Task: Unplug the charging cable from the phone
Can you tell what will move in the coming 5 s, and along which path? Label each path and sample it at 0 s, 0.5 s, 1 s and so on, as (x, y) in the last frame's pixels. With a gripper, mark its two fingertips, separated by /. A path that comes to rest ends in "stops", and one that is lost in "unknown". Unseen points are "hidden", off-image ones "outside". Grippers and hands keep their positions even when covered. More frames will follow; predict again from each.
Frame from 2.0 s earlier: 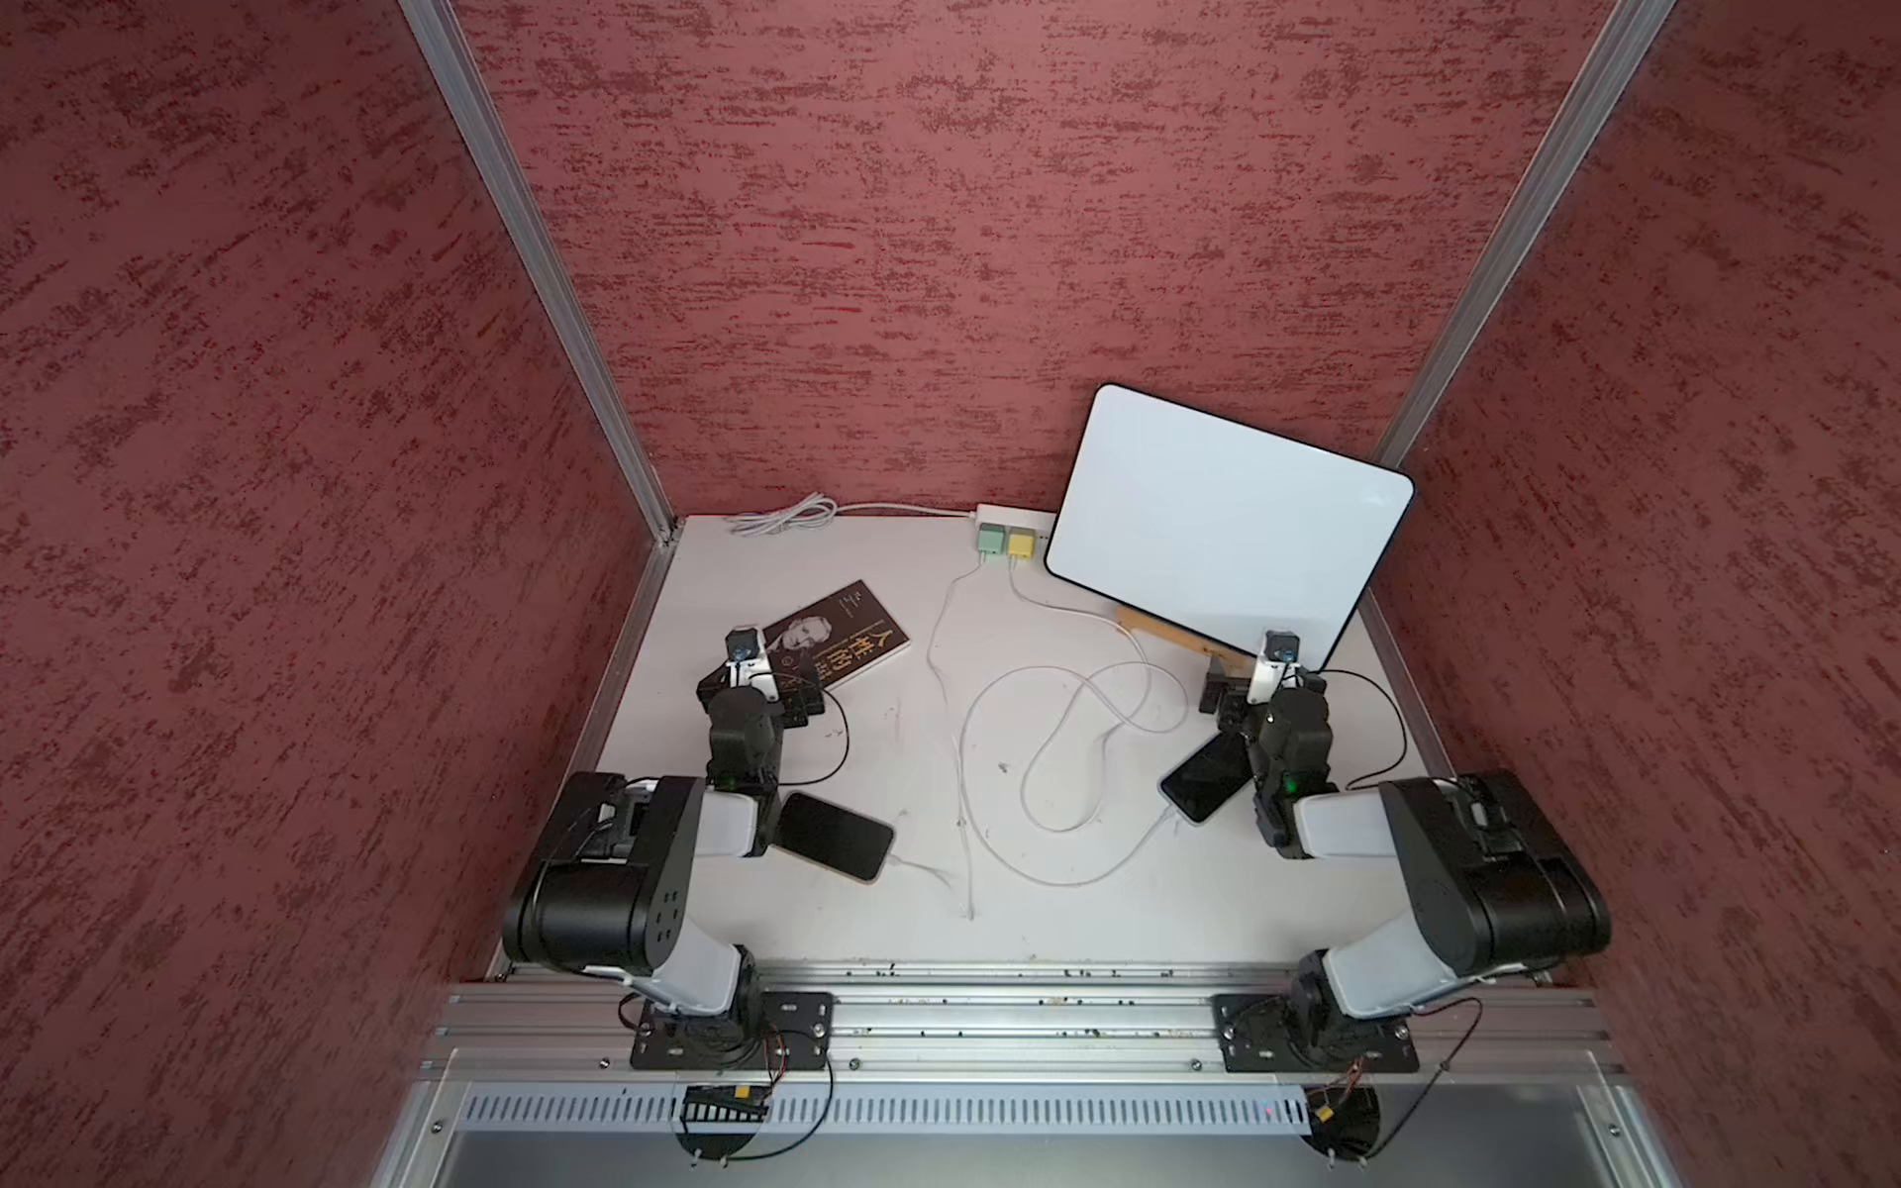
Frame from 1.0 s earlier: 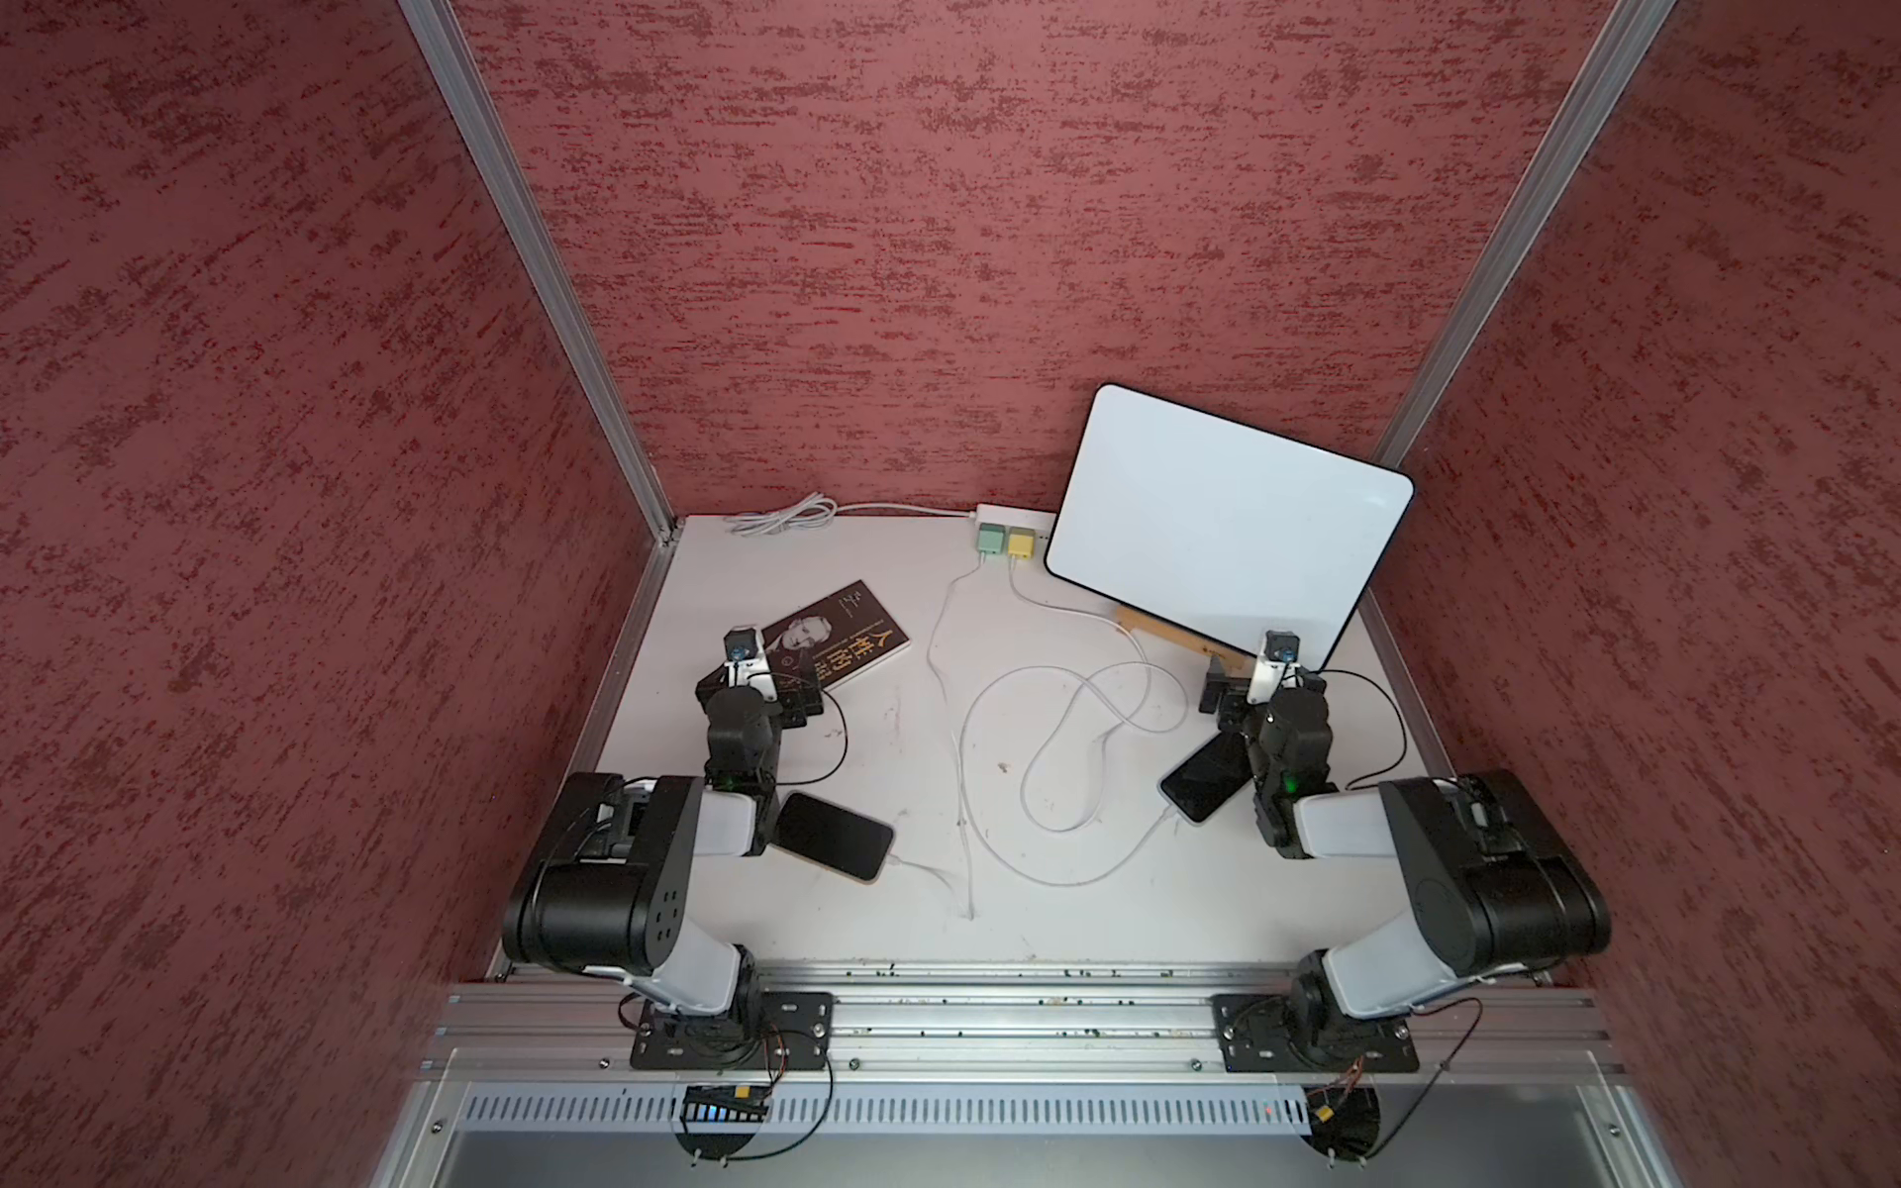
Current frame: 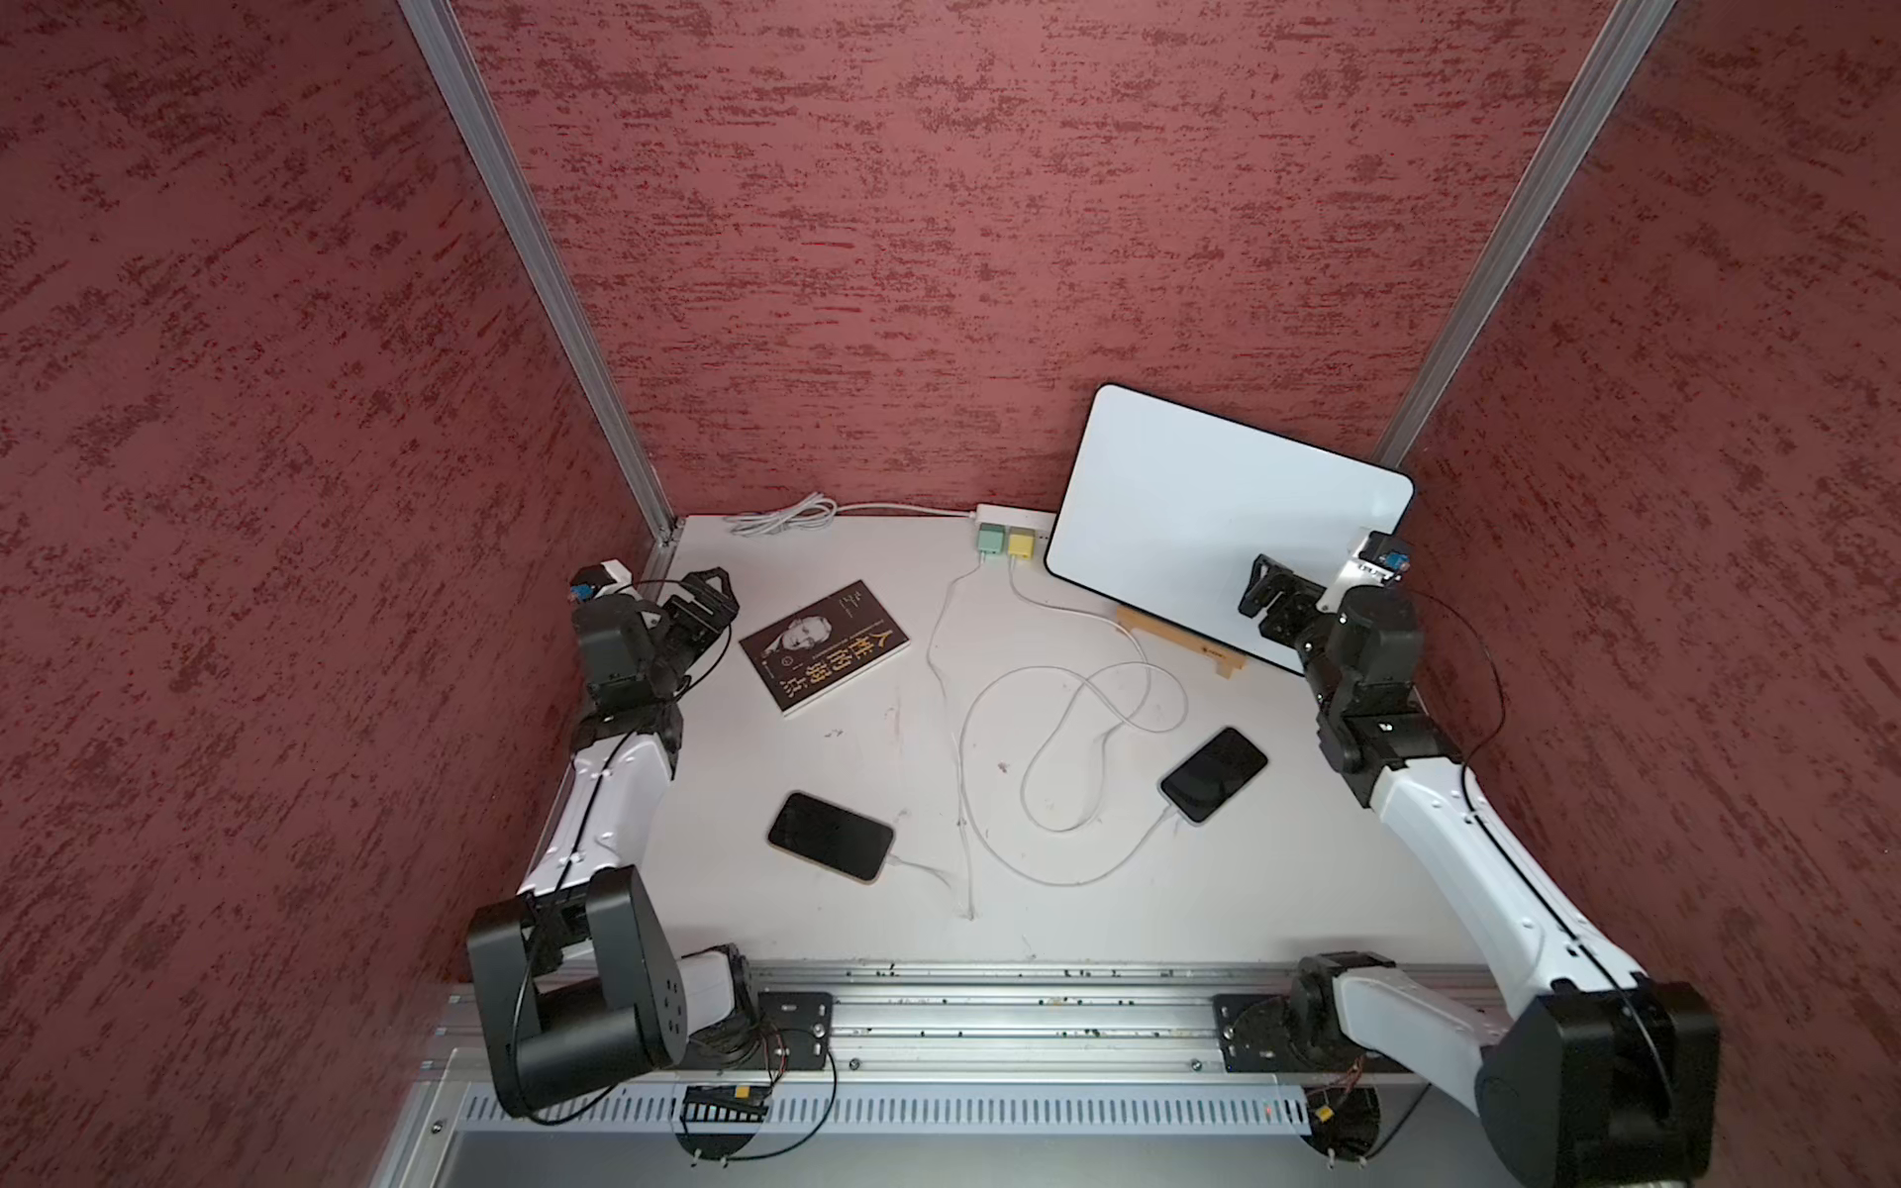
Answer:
robot's left gripper: (681, 618)/(723, 572) (775, 655)/(831, 614) (799, 751)/(862, 707) (793, 758)/(853, 708) (808, 820)/(867, 761) (802, 874)/(855, 808) (815, 864)/(864, 799) (821, 869)/(866, 802) stops
robot's right gripper: (1259, 559)/(1328, 589) (1220, 632)/(1284, 664) (1178, 679)/(1243, 704) (1177, 688)/(1243, 712) (1176, 704)/(1241, 728) (1175, 714)/(1240, 738) stops

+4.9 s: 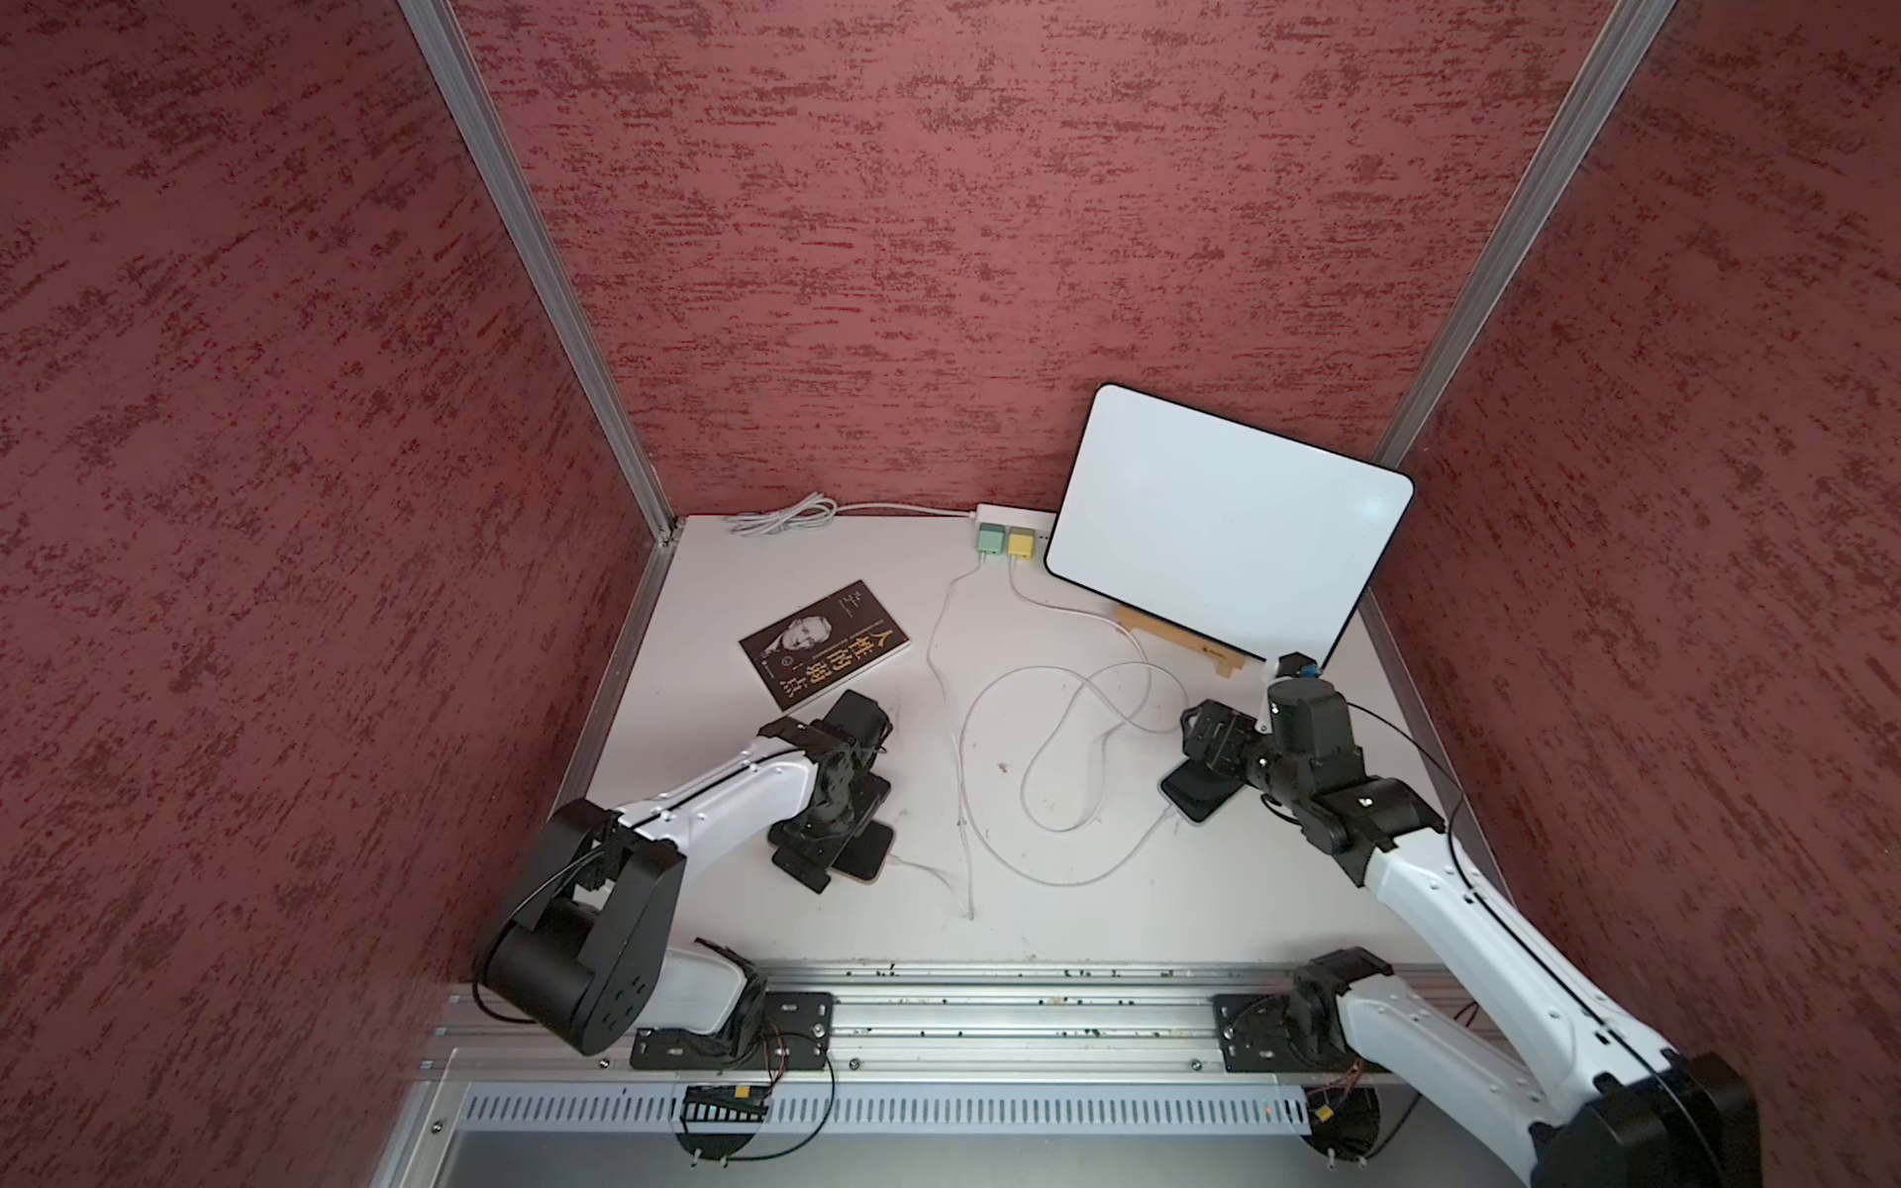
black phone with pinkish rim: (832, 835) (832, 835) (832, 838) (836, 819) (847, 766) (858, 726) (865, 720) (869, 714) stops
robot's left gripper: (821, 879)/(866, 813) (822, 879)/(865, 815) (825, 874)/(864, 818) (823, 851)/(864, 803) (827, 788)/(873, 745) (836, 744)/(885, 705) (844, 738)/(894, 700) (850, 733)/(900, 695) stops
robot's right gripper: (1182, 717)/(1248, 744) (1185, 716)/(1251, 744) (1188, 719)/(1254, 748) (1189, 723)/(1254, 754) (1179, 725)/(1241, 753) (1098, 735)/(1148, 745) (983, 754)/(1025, 749) (925, 772)/(958, 766) (914, 770)/(937, 766) stops

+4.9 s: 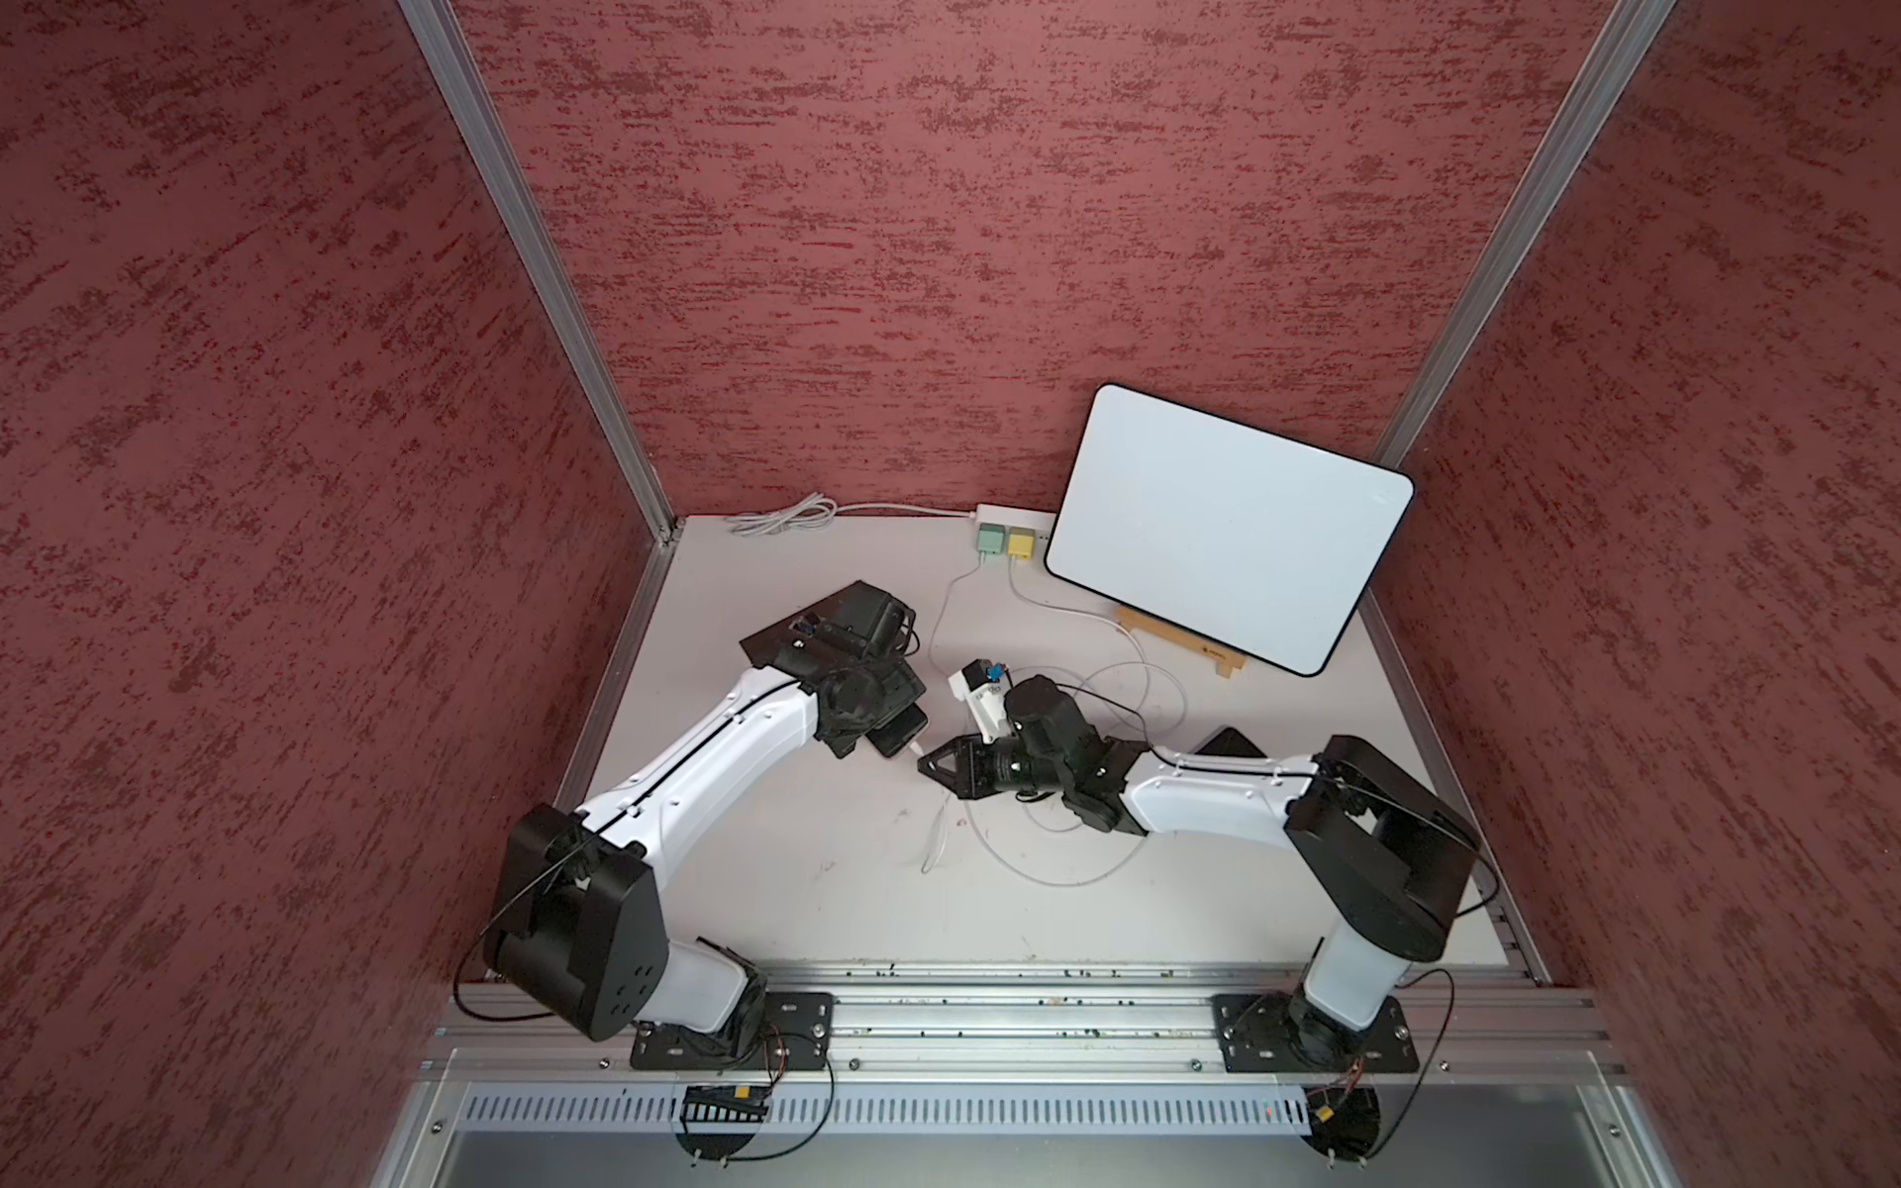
black phone with pinkish rim: (873, 707) (873, 705) (872, 704) (867, 701) (856, 703) (843, 731) (843, 763) (850, 776) (848, 787) (831, 812) (828, 817)
white cable of green charger: (945, 731) (945, 731) (945, 731) (945, 731) (946, 727) (950, 694) (950, 683) (944, 688) (937, 693) stops
robot's left gripper: (856, 728)/(905, 689) (857, 724)/(906, 685) (856, 724)/(904, 685) (848, 721)/(896, 680) (840, 719)/(887, 678) (824, 751)/(873, 710) (823, 783)/(873, 745) (834, 796)/(887, 761) (831, 804)/(884, 770) (807, 842)/(859, 804) (810, 844)/(862, 807)
robot's right gripper: (919, 765)/(924, 765) (920, 765)/(922, 765) (920, 765)/(922, 764) (921, 767)/(923, 766) (928, 768)/(930, 768) (944, 653)/(946, 653) (971, 629)/(974, 629) (949, 608)/(986, 611) (970, 622)/(1016, 622) (1007, 673)/(1054, 670) (1022, 708)/(1068, 704)

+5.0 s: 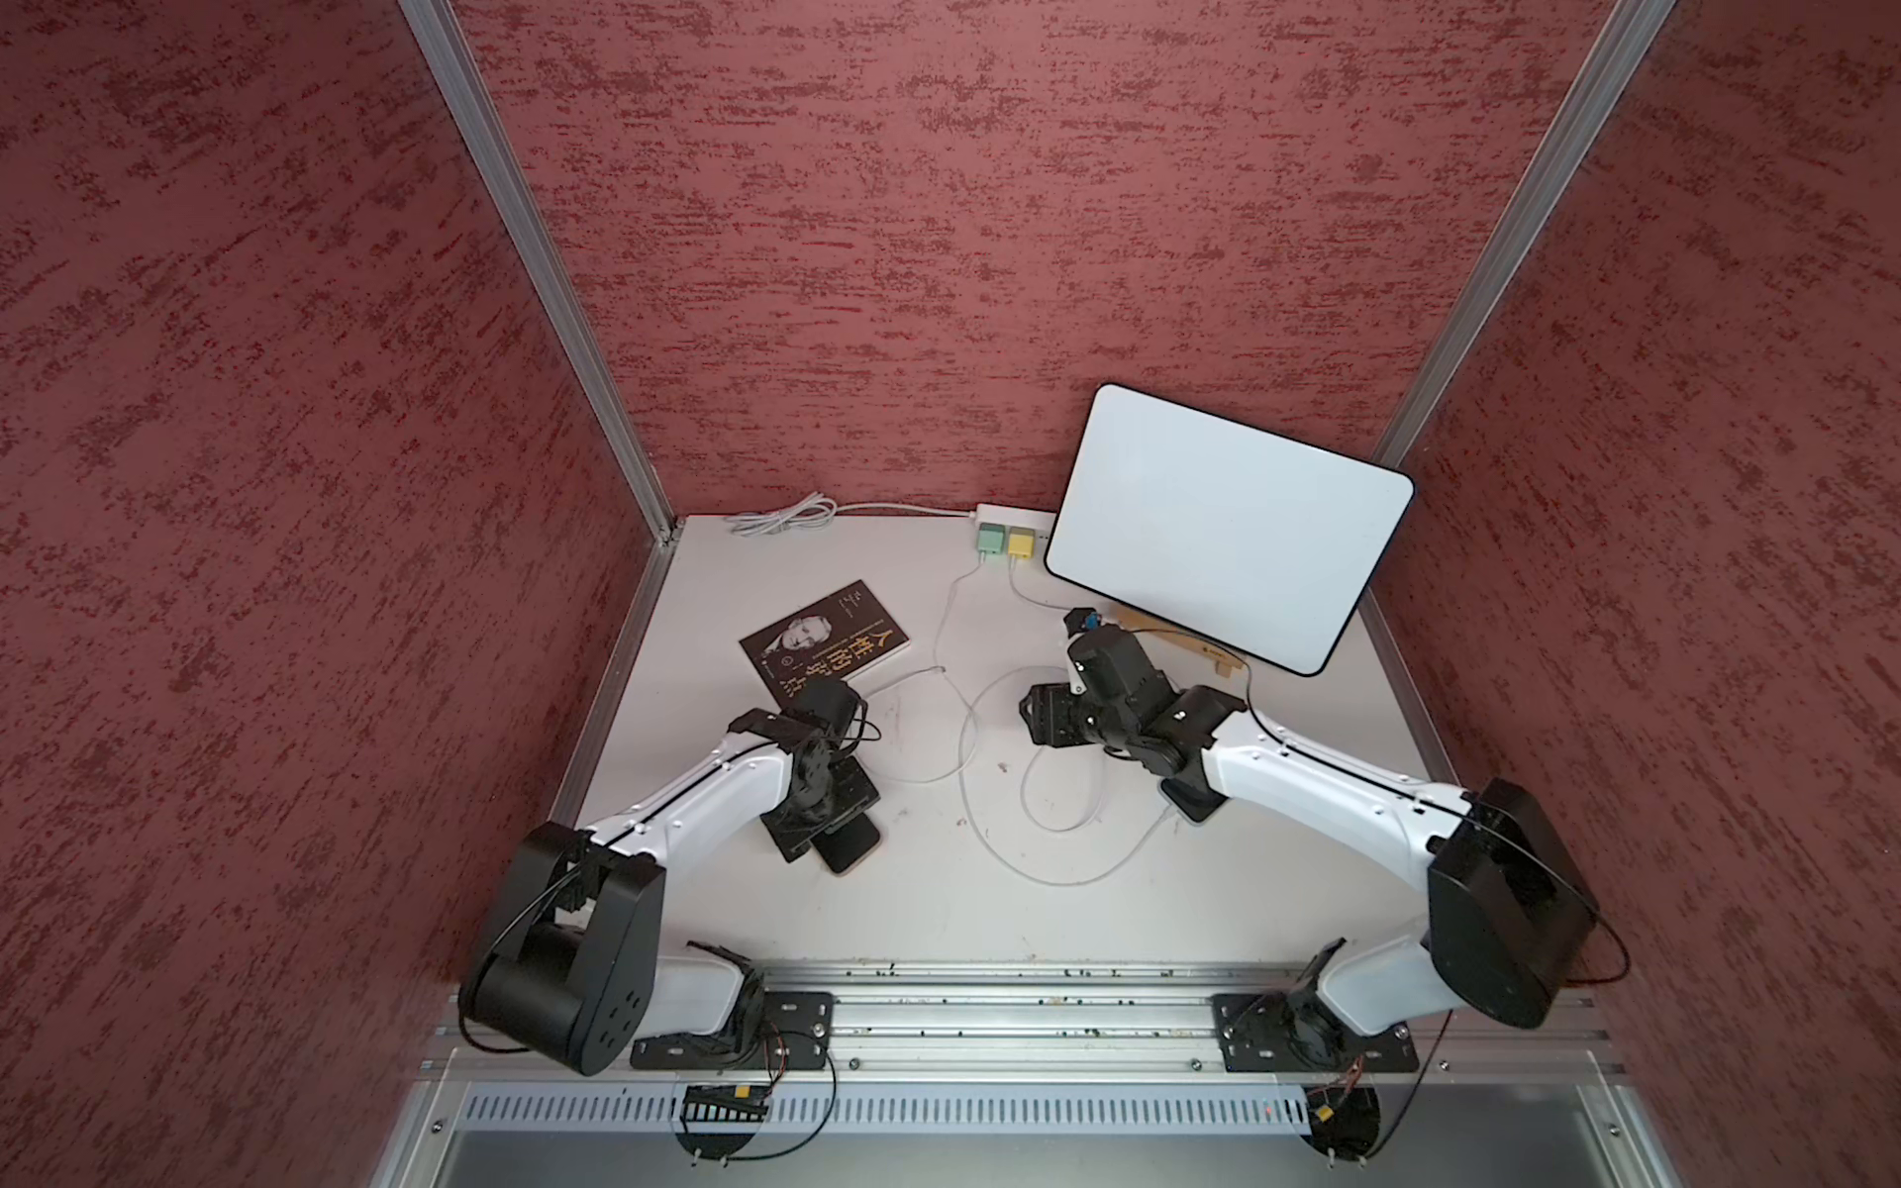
black phone with pinkish rim: (829, 817) (856, 810) (880, 794) (870, 797) (855, 807) stops
robot's left gripper: (811, 844)/(863, 808) (833, 843)/(887, 811) (862, 816)/(917, 792) (843, 821)/(900, 800) (827, 831)/(885, 812) (820, 831)/(890, 808) (819, 807)/(890, 777) (845, 739)/(915, 708) (956, 726)/(1026, 727) (1009, 736)/(1080, 753) (1010, 743)/(1080, 761)
robot's right gripper: (1022, 708)/(1068, 704) (1021, 710)/(1067, 707) (1029, 704)/(1075, 703) (1031, 710)/(1077, 709) (1033, 714)/(1079, 713) (1033, 713)/(1086, 712) (1044, 708)/(1108, 708) (1112, 712)/(1187, 728) (1195, 724)/(1265, 767) (1193, 747)/(1257, 793) (1188, 753)/(1249, 798)

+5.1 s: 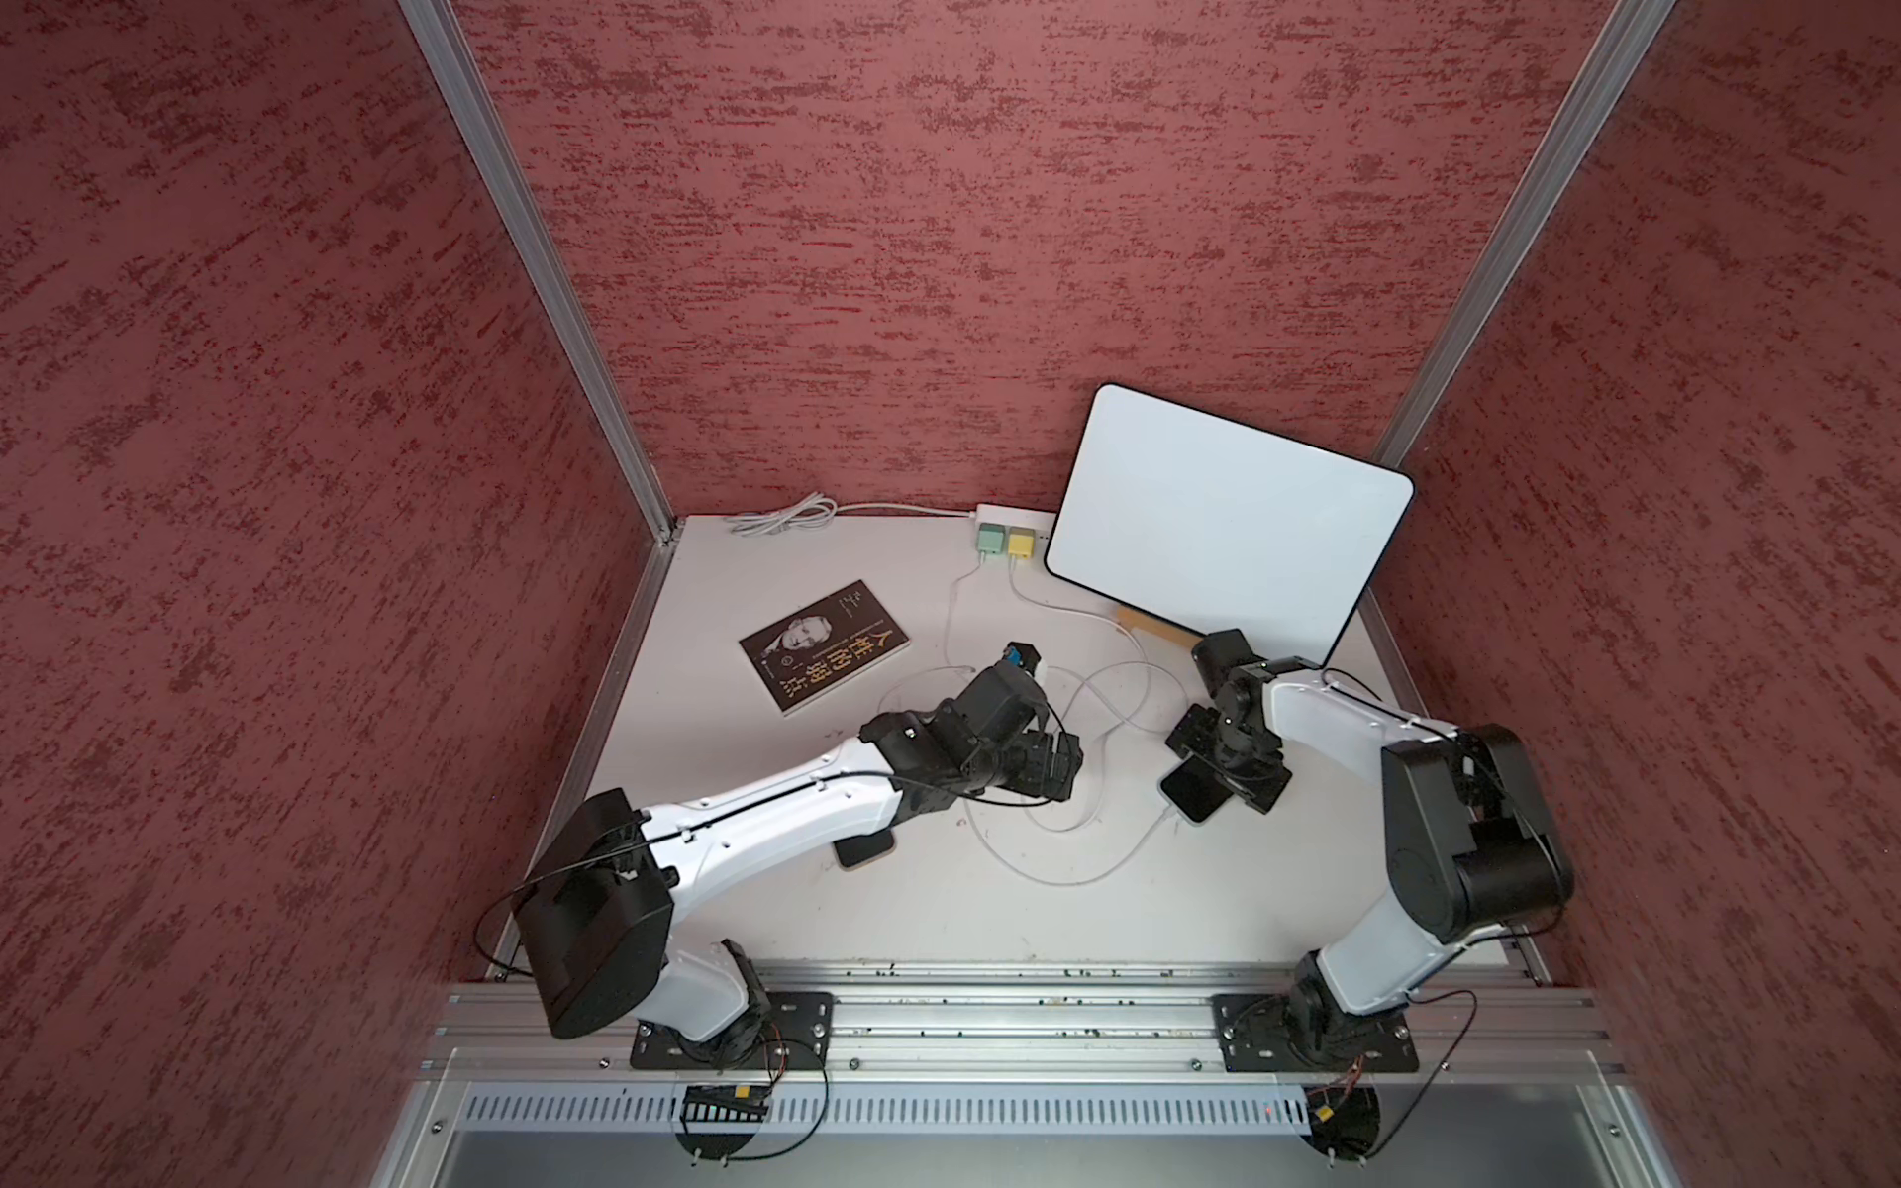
black phone with bluish rim: (1212, 775) (1212, 775) (1214, 775) (1219, 765) (1229, 738) (1242, 724) stops
robot's left gripper: (1010, 743)/(1081, 761) (1011, 746)/(1082, 763) (1011, 749)/(1081, 767) (1015, 750)/(1084, 767) (1043, 735)/(1109, 751) (1111, 744)/(1168, 764) (1158, 766)/(1192, 780) (1173, 769)/(1198, 779) (1184, 780)/(1189, 782) stops
robot's right gripper: (1188, 756)/(1249, 801) (1188, 756)/(1247, 800) (1190, 757)/(1242, 798) (1192, 757)/(1241, 796) (1203, 718)/(1251, 760) (1224, 690)/(1275, 735) stops

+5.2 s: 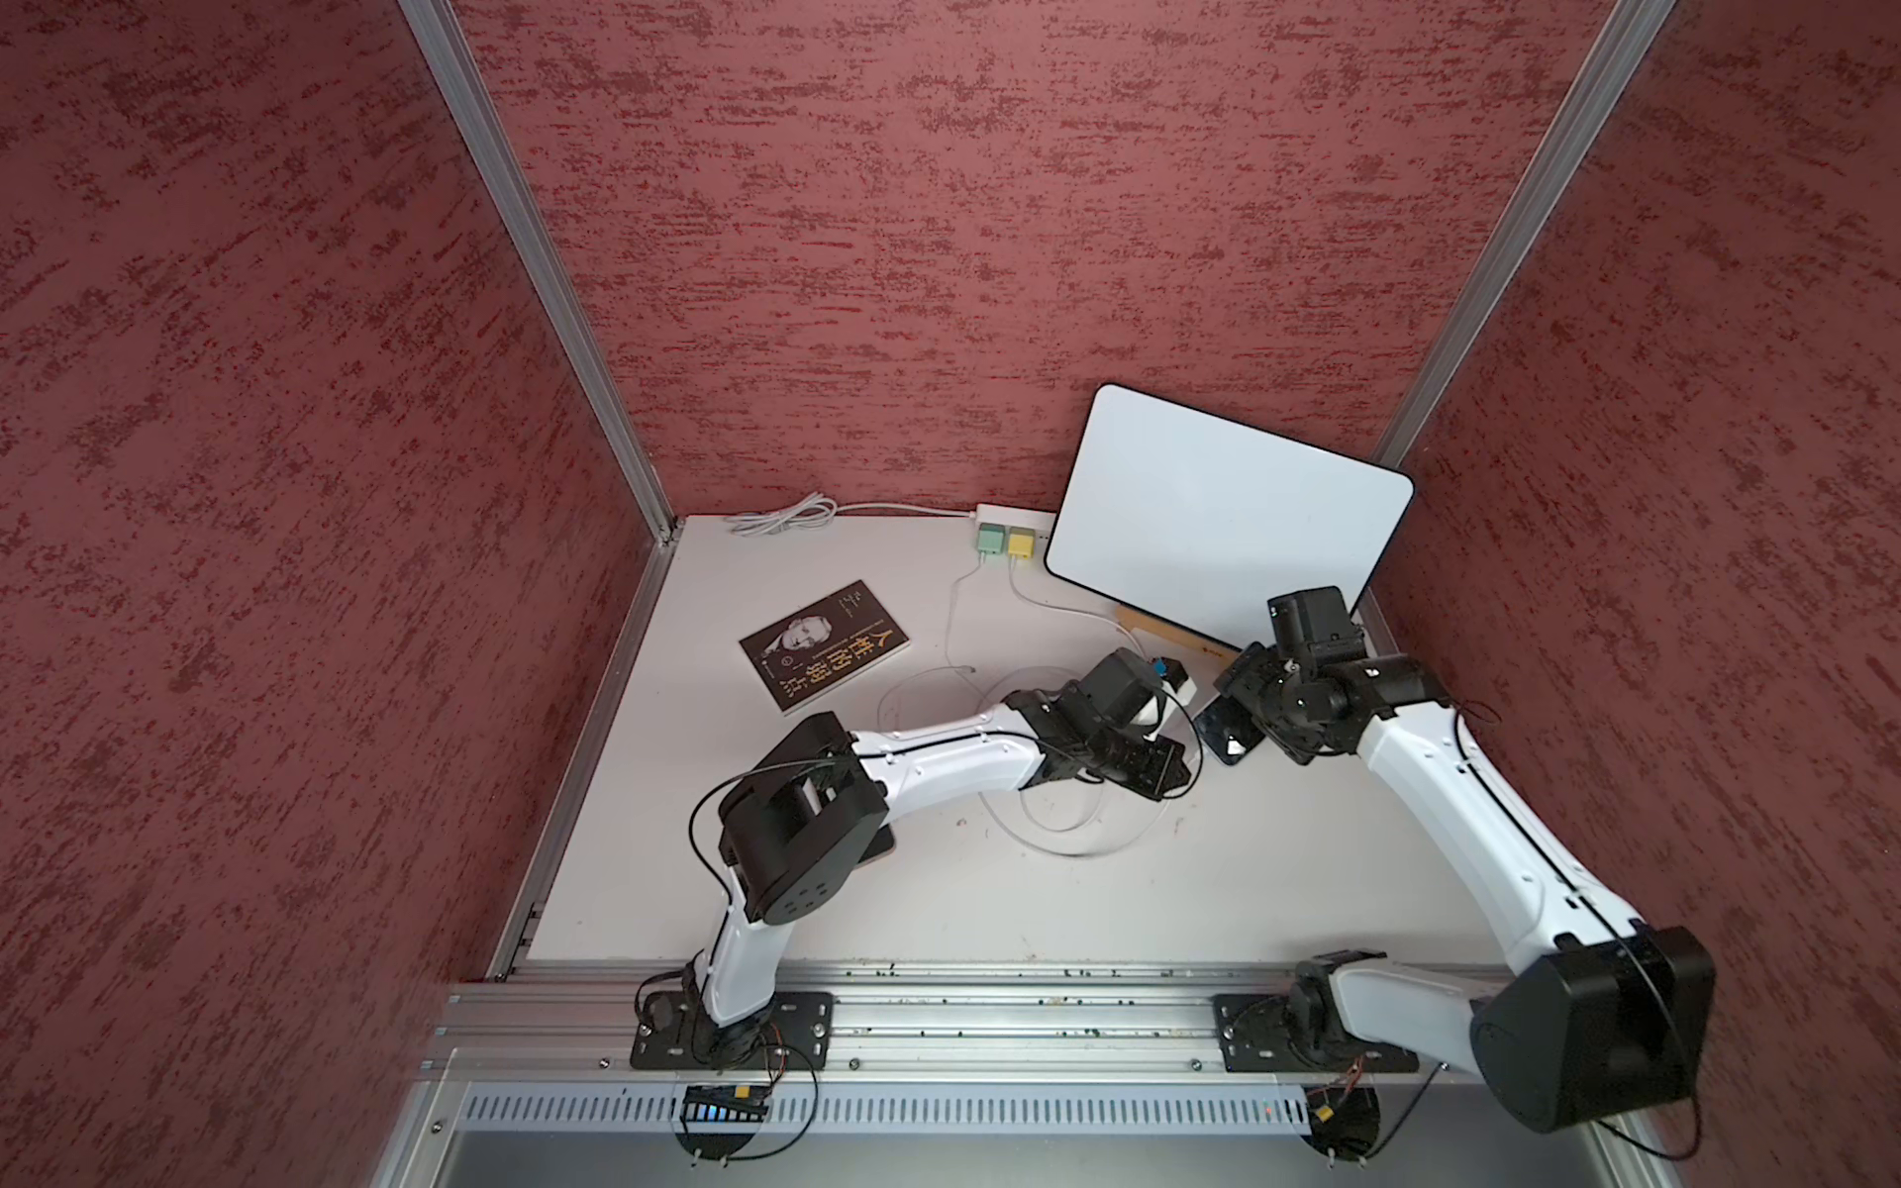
black phone with bluish rim: (1250, 713) (1264, 699) (1276, 701) (1283, 742) (1278, 748) (1267, 746) stops
white cable of green charger: (945, 689) (945, 689) (945, 689) (945, 689) (945, 689) (945, 689) (945, 689) (945, 689) (949, 688) (961, 681) (989, 671)
robot's left gripper: (1185, 779)/(1190, 781) (1181, 783)/(1185, 785) (1169, 697)/(1173, 698) (1159, 694)/(1180, 696) (1131, 690)/(1175, 694) (954, 721)/(1002, 705) (905, 740)/(950, 712) (894, 758)/(938, 728) (893, 762)/(927, 738) (930, 733)/(933, 731) (960, 720)/(992, 701)
robot's right gripper: (1230, 682)/(1280, 728) (1245, 664)/(1293, 713) (1261, 666)/(1310, 715) (1266, 712)/(1317, 760) (1262, 715)/(1314, 763) (1244, 713)/(1296, 758) (1238, 717)/(1289, 761) stops

